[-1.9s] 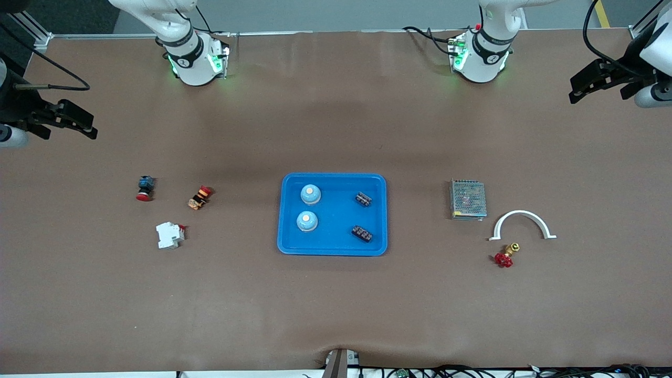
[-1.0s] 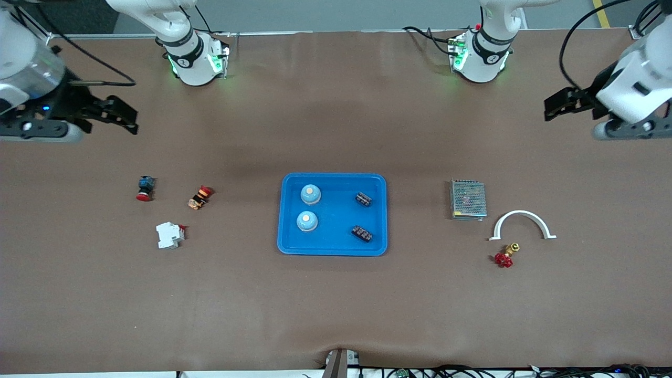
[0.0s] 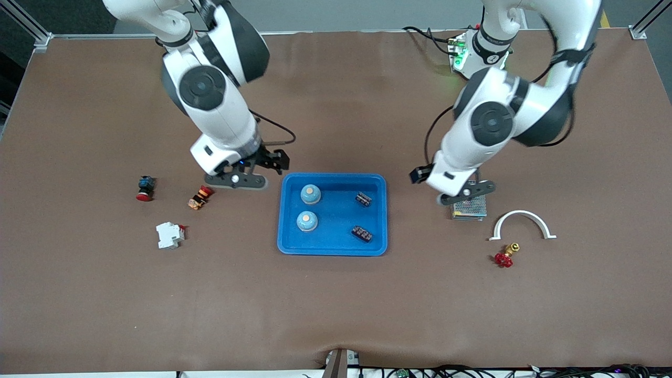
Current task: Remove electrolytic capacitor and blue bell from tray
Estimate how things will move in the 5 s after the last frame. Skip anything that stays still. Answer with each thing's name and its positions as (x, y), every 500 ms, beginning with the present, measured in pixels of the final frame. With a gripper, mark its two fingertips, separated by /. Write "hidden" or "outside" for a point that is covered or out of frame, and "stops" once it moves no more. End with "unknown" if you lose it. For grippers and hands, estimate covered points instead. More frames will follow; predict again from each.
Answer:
blue bell: (307, 220) (307, 220) (307, 220) (307, 220) (307, 220) (307, 220) (307, 220) (307, 220) (306, 219) hidden (191, 229)
black electrolytic capacitor: (363, 198) (363, 198) (363, 198) (363, 198) hidden hidden hidden hidden hidden (530, 233) (528, 234)
robot's left gripper: (418, 181)/(449, 171) (373, 208)/(396, 194) (355, 212)/(371, 197) (356, 208)/(366, 197) (362, 206)/(368, 199) (406, 215)/(412, 207) (471, 222)/(479, 215) (524, 222)/(533, 216) (534, 226)/(543, 222) (526, 235)/(535, 231) (521, 240)/(537, 233)
robot's right gripper: (245, 169)/(279, 171) (279, 196)/(310, 196) (286, 208)/(314, 208) (288, 219)/(316, 219) (290, 222)/(317, 221) (293, 221)/(319, 220) (295, 222)/(318, 221) (298, 223)/(316, 222) (294, 220)/(314, 219) (256, 218)/(278, 213) (190, 231)/(212, 220)

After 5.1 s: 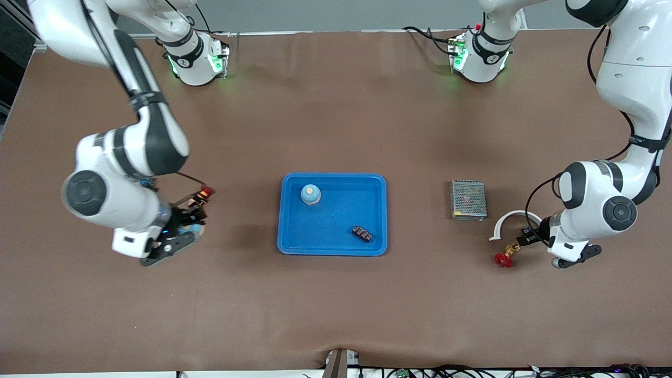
blue bell: (191, 229) (167, 233) (143, 238) (125, 242) (131, 243) (135, 244) stops
robot's left gripper: (521, 241)/(539, 233) (512, 240)/(537, 227) (472, 239)/(495, 223) (410, 234)/(429, 215) (372, 239)/(385, 223) (356, 240)/(366, 226) (353, 240)/(360, 231) (359, 241)/(365, 233) (397, 224)/(404, 216) (455, 202)/(465, 195) (512, 183)/(522, 177)
robot's right gripper: (181, 233)/(202, 222) (129, 240)/(147, 225) (111, 243)/(127, 226) (117, 250)/(130, 233) (124, 251)/(136, 234) (128, 252)/(140, 235) (131, 252)/(143, 235) (134, 252)/(145, 236) (130, 255)/(146, 231) (119, 252)/(139, 228) (138, 231)/(164, 211)

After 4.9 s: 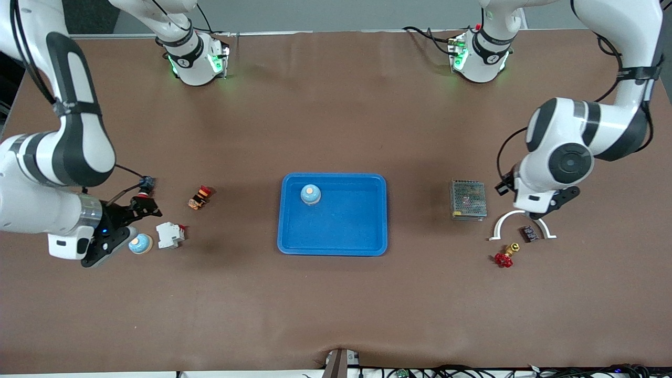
robot's left gripper: (505, 184)/(515, 178) (532, 184)/(541, 179) (525, 193)/(534, 188) (520, 202)/(540, 192) (525, 203)/(553, 192) (546, 203)/(578, 191) (580, 205)/(619, 194) (589, 191)/(629, 181) (601, 169)/(645, 160) (601, 135)/(645, 128) (593, 127)/(637, 122)
robot's right gripper: (133, 235)/(159, 214) (177, 214)/(207, 201) (242, 191)/(275, 186) (285, 185)/(316, 183) (295, 188)/(323, 185) (296, 193)/(323, 191) (297, 197)/(323, 195) (301, 197)/(323, 195) (303, 198)/(321, 196) (299, 192)/(318, 191) (269, 175)/(291, 171)

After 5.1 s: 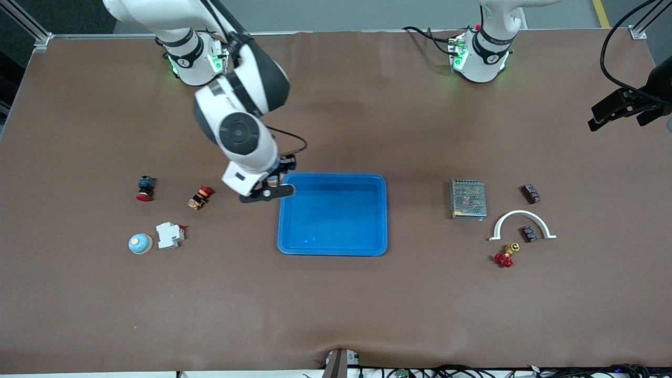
blue bell: hidden (200, 167) (159, 166) (154, 173) (164, 176) (170, 182) (172, 185) (172, 186) (172, 186) hidden hidden
robot's left gripper: (592, 128)/(636, 123) (584, 130)/(628, 126) (581, 131)/(625, 127) stops
robot's right gripper: (262, 174)/(284, 170) (189, 165)/(212, 156) (150, 168)/(170, 156) (144, 178)/(162, 166) (155, 180)/(172, 168) (164, 188)/(179, 176) (167, 192)/(182, 181) (160, 194)/(181, 179) (160, 203)/(184, 189) (183, 203)/(211, 193) (187, 175)/(222, 168)

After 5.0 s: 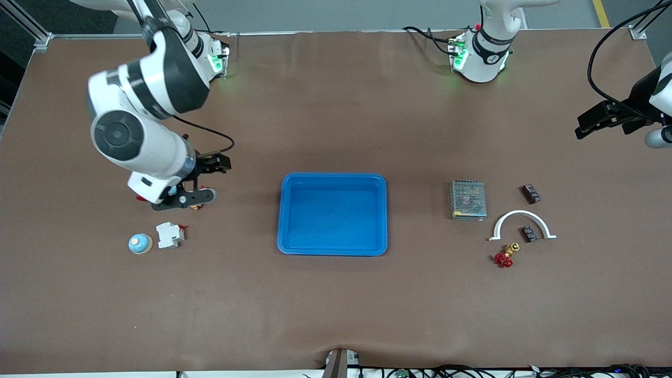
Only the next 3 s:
robot's left gripper: (579, 136)/(622, 131) (577, 140)/(620, 136) (570, 140)/(613, 137) (568, 140)/(612, 137) (568, 140)/(612, 137) (566, 135)/(609, 132) (563, 131)/(607, 128)
robot's right gripper: (188, 176)/(223, 169) (122, 159)/(162, 152) (60, 155)/(101, 150) (61, 148)/(103, 147) (58, 151)/(100, 150) (55, 149)/(96, 148) (42, 152)/(84, 154)

